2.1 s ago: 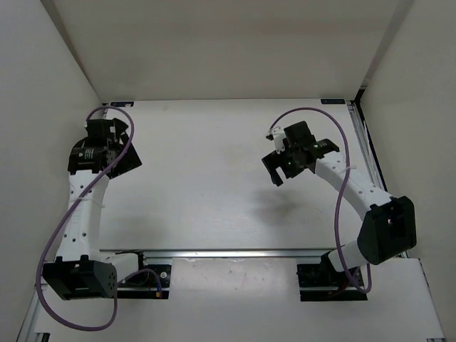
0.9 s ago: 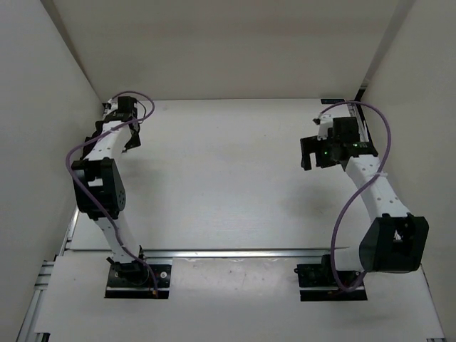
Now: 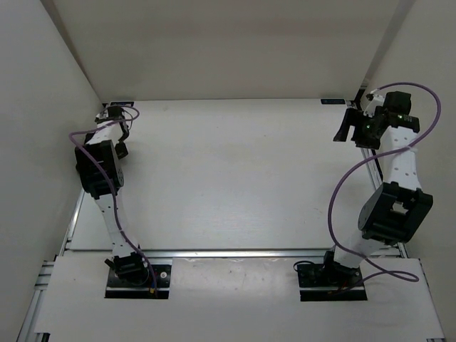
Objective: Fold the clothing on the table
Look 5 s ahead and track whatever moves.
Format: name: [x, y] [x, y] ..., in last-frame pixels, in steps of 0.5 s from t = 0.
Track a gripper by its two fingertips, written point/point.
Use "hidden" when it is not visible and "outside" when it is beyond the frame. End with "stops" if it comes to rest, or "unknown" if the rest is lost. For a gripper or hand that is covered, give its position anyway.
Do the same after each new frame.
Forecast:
black garment: [98, 148] [98, 148] [177, 145] [278, 158] [284, 158] [284, 158] [284, 158] [288, 159] [289, 153] [268, 126] [280, 135]
robot's left gripper: [93, 164]/[113, 161] [107, 161]/[107, 161] [178, 136]/[179, 136] [194, 166]/[216, 171] [240, 136]/[259, 135] [247, 152]/[266, 151] [255, 150]/[274, 146] [265, 160]/[266, 160] [265, 144]/[265, 144] [288, 108]/[288, 108] [285, 111]/[285, 111]
robot's right gripper: [335, 139]/[355, 145] [319, 136]/[339, 141] [321, 151]/[339, 157] [313, 158]/[331, 159] [302, 165]/[318, 165] [298, 174]/[313, 173] [303, 174]/[318, 174] [309, 173]/[324, 174] [309, 171]/[323, 173] [296, 160]/[307, 165] [299, 151]/[309, 155]

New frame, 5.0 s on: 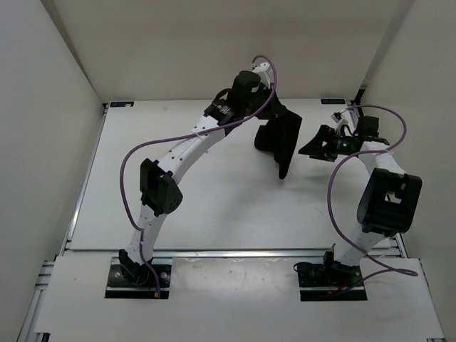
black garment: [281, 135] [272, 128] [256, 103] [277, 112] [278, 119] [282, 132] [274, 137] [269, 129] [270, 134] [248, 137] [264, 138]
robot's left gripper: [285, 111]/[285, 111] [274, 95]/[274, 95] [268, 74]/[268, 74] [278, 76]/[278, 76] [294, 79]/[294, 79] [291, 98]/[291, 98] [280, 102]/[280, 102] [287, 87]/[287, 87] [267, 108]/[267, 108] [261, 106]/[261, 106] [274, 95]/[274, 95]
robot's right gripper: [299, 151]/[309, 155] [307, 164]/[312, 175] [312, 154]/[313, 167] [280, 150]/[278, 170] [281, 147]/[278, 168] [291, 152]/[291, 154] [298, 148]/[297, 155] [279, 140]/[276, 159] [291, 143]/[291, 143] [284, 139]/[281, 158] [273, 148]/[273, 148]

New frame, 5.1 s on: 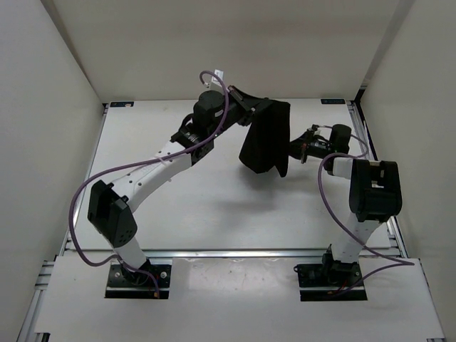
black garment: [268, 138] [264, 144] [262, 138] [254, 145] [241, 169] [234, 187] stops
robot's left gripper: [269, 101]/[269, 101] [239, 123]/[239, 123] [222, 142]/[222, 142] [227, 88]/[227, 88] [205, 199]/[212, 186] [191, 191]/[204, 182] [192, 215]/[201, 212] [195, 221]/[203, 218] [200, 207]/[202, 207] [199, 212]/[206, 210] [201, 215]/[201, 215]
robot's right gripper: [278, 147]/[278, 147] [294, 128]/[294, 128] [288, 131]/[288, 131] [285, 97]/[285, 97] [293, 142]/[289, 159] [277, 153]/[288, 161] [279, 196]/[293, 201] [280, 213]/[293, 218] [276, 215]/[289, 218] [268, 213]/[281, 216] [263, 210]/[268, 211]

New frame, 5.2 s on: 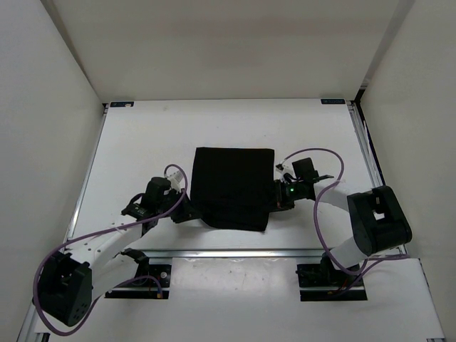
black garment: [233, 187] [233, 191] [229, 197] [229, 197] [229, 197] [236, 189] [244, 181] stops
robot's left gripper: [202, 215]/[202, 215] [198, 221]/[198, 221] [200, 216]/[200, 216] [196, 214]/[197, 213] [194, 227]/[197, 225] [214, 218]/[214, 218] [218, 203]/[231, 201] [198, 199]/[214, 197] [197, 212]/[212, 211] [207, 216]/[219, 215] [213, 218]/[213, 218]
robot's right gripper: [264, 210]/[264, 210] [273, 203]/[286, 209] [271, 214]/[283, 217] [264, 212]/[275, 214] [268, 204]/[268, 204] [275, 186]/[279, 187] [275, 192]/[288, 195] [283, 207]/[296, 212] [280, 213]/[291, 219] [278, 210]/[282, 211] [280, 208]/[280, 208]

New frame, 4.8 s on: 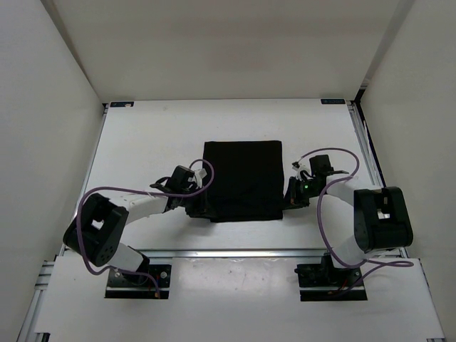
black garment: [244, 181] [244, 183] [243, 185] [242, 180] [241, 174] stops
robot's left gripper: [210, 216]/[216, 215] [212, 215]/[212, 215] [210, 206]/[210, 206] [209, 187]/[209, 187] [212, 167]/[212, 167] [206, 169]/[213, 159] [207, 155]/[211, 149] [202, 162]/[208, 157] [201, 164]/[207, 157] [203, 164]/[209, 158] [206, 165]/[211, 160]
robot's right gripper: [279, 208]/[279, 208] [283, 208]/[283, 208] [287, 202]/[287, 202] [285, 180]/[285, 180] [281, 157]/[281, 157] [277, 143]/[285, 150] [270, 153]/[278, 152] [263, 166]/[271, 166] [262, 167]/[270, 168] [263, 166]/[267, 167] [263, 166]/[263, 166]

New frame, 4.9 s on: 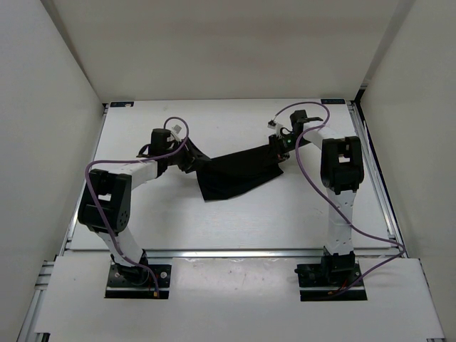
black garment: [237, 173] [239, 173] [247, 175] [248, 180] [248, 193] [248, 194] [250, 194] [252, 193] [252, 189] stops
robot's left gripper: [205, 165]/[211, 159] [210, 164]/[210, 164] [217, 173]/[217, 173] [216, 194]/[216, 194] [205, 215]/[205, 215] [206, 204]/[206, 204] [211, 197]/[211, 197] [216, 178]/[216, 178] [211, 174]/[219, 158] [224, 171]/[239, 164] [222, 191]/[223, 191]
robot's right gripper: [263, 166]/[263, 166] [263, 166]/[263, 166] [278, 170]/[278, 170] [289, 193]/[289, 193] [291, 209]/[291, 209] [289, 209]/[289, 209] [294, 208]/[294, 208] [290, 186]/[290, 186] [283, 160]/[294, 170] [281, 166]/[286, 167] [280, 177]/[280, 177]

